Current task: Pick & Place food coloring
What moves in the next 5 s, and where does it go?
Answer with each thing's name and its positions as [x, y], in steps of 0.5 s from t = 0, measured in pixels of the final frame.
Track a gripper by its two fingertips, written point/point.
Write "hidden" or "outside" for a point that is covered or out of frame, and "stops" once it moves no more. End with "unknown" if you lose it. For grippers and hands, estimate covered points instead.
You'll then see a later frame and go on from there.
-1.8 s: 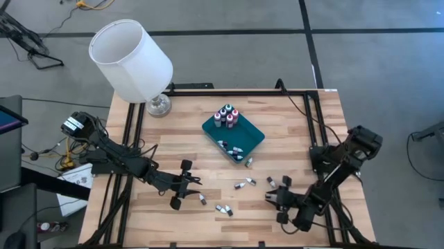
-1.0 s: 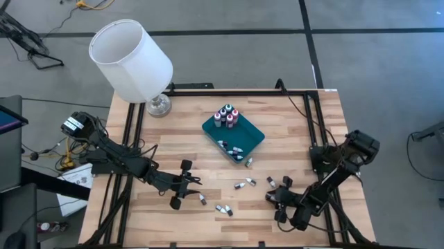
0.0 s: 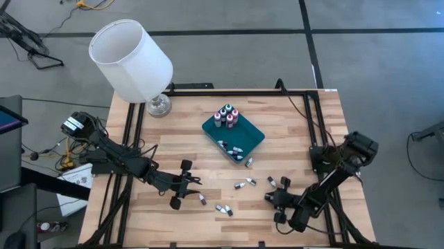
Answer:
small food coloring bottle: [270, 197] hidden hidden [250, 142] [248, 140] stops
robot's left gripper: [202, 185]/[200, 191] [202, 184]/[200, 191] [202, 184]/[200, 191] [202, 184]/[200, 191] [202, 184]/[200, 190] [202, 184]/[200, 190] [202, 184]/[200, 190] [203, 186]/[202, 193] [207, 197]/[204, 203] stops
robot's right gripper: [265, 197]/[265, 194] [250, 192]/[251, 188] [241, 164]/[242, 160] [246, 147]/[247, 143] [243, 141]/[244, 138] [243, 137]/[244, 134] [243, 139]/[243, 136] [242, 141]/[243, 135] [240, 151]/[240, 145] [243, 160]/[242, 154] [243, 161]/[243, 155]

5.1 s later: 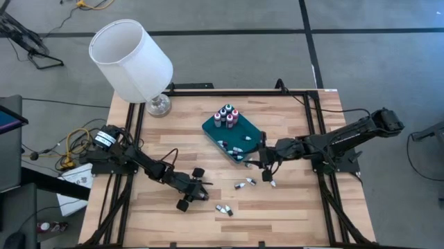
small food coloring bottle: [204, 196] [205, 196] [206, 194] [206, 193] [215, 178] [225, 156] [228, 145] stops
robot's left gripper: [208, 194]/[205, 200] [207, 195]/[205, 200] [207, 195]/[205, 199] [207, 195]/[205, 199] [220, 176]/[219, 181] [233, 153]/[233, 158] [234, 143]/[234, 147] [234, 143]/[234, 148] [233, 155]/[231, 161] [222, 180]/[219, 185] [214, 196]/[211, 201]
robot's right gripper: [243, 161]/[243, 155] [243, 161]/[243, 155] [243, 161]/[243, 155] [243, 161]/[243, 155] [243, 162]/[243, 155] [246, 175]/[245, 168] [256, 198]/[254, 191] [255, 195]/[254, 188] [259, 180]/[260, 174] [262, 184]/[264, 179] [267, 179]/[271, 173]

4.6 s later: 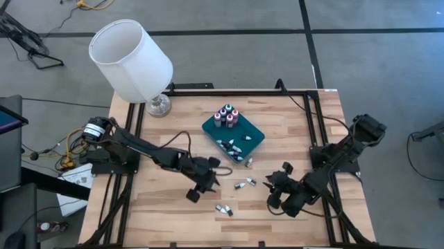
small food coloring bottle: hidden hidden [271, 182] [271, 182] [271, 183] [270, 183] [270, 182] [269, 182] [267, 181] [263, 178] [261, 169]
robot's left gripper: [220, 185]/[217, 191] [214, 196]/[210, 202] [214, 195]/[211, 200] [214, 194]/[211, 200] [213, 193]/[210, 198] [213, 193]/[210, 198] [212, 193]/[209, 198] [212, 192]/[209, 198] [212, 193]/[209, 198] [213, 190]/[210, 195] [214, 188]/[211, 193]
robot's right gripper: [263, 183]/[265, 178] [267, 180]/[272, 173] [268, 182]/[274, 174] [266, 181]/[271, 176] [266, 181]/[270, 177] [266, 180]/[270, 176] [266, 178]/[269, 173] [266, 178]/[268, 175] [264, 179]/[266, 176] [258, 177]/[260, 174] [257, 157]/[259, 153]

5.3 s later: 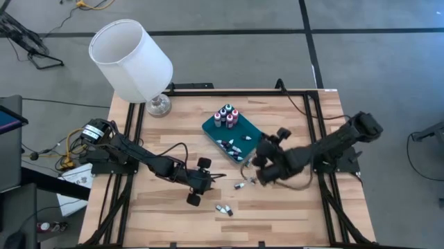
small food coloring bottle: [221, 209] [221, 209] [221, 209] [221, 209] [221, 209] [221, 209] [221, 209] [221, 208] [221, 207] [222, 200] [226, 173]
robot's left gripper: [215, 182]/[213, 188] [215, 179]/[214, 185] [215, 179]/[213, 185] [215, 179]/[214, 185] [215, 179]/[214, 185] [222, 196]/[219, 201] [225, 207]/[222, 212] [225, 208]/[222, 213] [224, 208]/[222, 212] [225, 200]/[224, 203] [229, 172]/[228, 176]
robot's right gripper: [259, 136]/[262, 133] [248, 128]/[250, 125] [238, 126]/[240, 122] [239, 127]/[240, 124] [238, 130]/[239, 125] [235, 140]/[236, 132] [239, 153]/[239, 145] [242, 158]/[241, 152] [242, 159]/[242, 153] [243, 159]/[242, 153] [244, 165]/[243, 158]

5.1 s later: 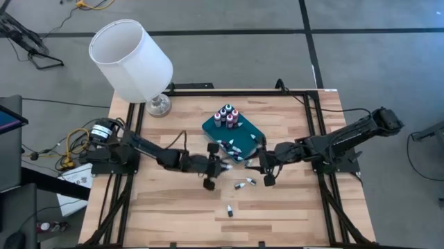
small food coloring bottle: [227, 166] [228, 146] [225, 136] [224, 139] [226, 136] [229, 132] stops
robot's left gripper: [229, 165]/[229, 169] [229, 144]/[229, 148] [228, 135]/[228, 139] [229, 137]/[228, 142] [230, 149]/[228, 155] [220, 176]/[216, 182] [213, 193]/[209, 199] [211, 194]/[207, 200] [211, 193]/[207, 198] [211, 190]/[208, 196] [211, 189]/[208, 194]
robot's right gripper: [245, 167]/[244, 161] [248, 176]/[247, 170] [245, 181]/[244, 174] [244, 181]/[243, 174] [248, 182]/[249, 176] [251, 184]/[253, 178] [251, 179]/[253, 174] [250, 180]/[252, 175] stops

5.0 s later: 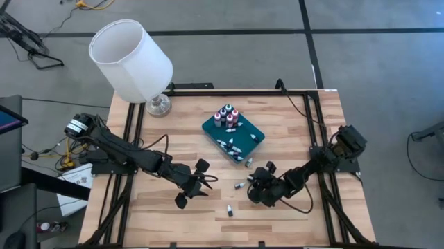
small food coloring bottle: [252, 180] [252, 180] [252, 180] [250, 165] [247, 147] [245, 131] [246, 128] [247, 126] [244, 128] [240, 134] [240, 133]
robot's left gripper: [211, 189]/[208, 194] [211, 186]/[208, 192] [212, 184]/[209, 190] [212, 179]/[210, 185] [213, 178]/[212, 184] [214, 177]/[213, 183] [218, 177]/[218, 183] [219, 176]/[218, 183] [219, 176]/[218, 183] [226, 183]/[225, 189] [231, 202]/[227, 207]
robot's right gripper: [249, 181]/[250, 178] [248, 182]/[249, 179] [248, 182]/[249, 179] [246, 174]/[247, 171] [244, 141]/[245, 137] [241, 131]/[243, 128] [243, 129]/[244, 126] [243, 125]/[244, 122] [242, 126]/[244, 123] [239, 131]/[241, 124] [239, 144]/[240, 136]

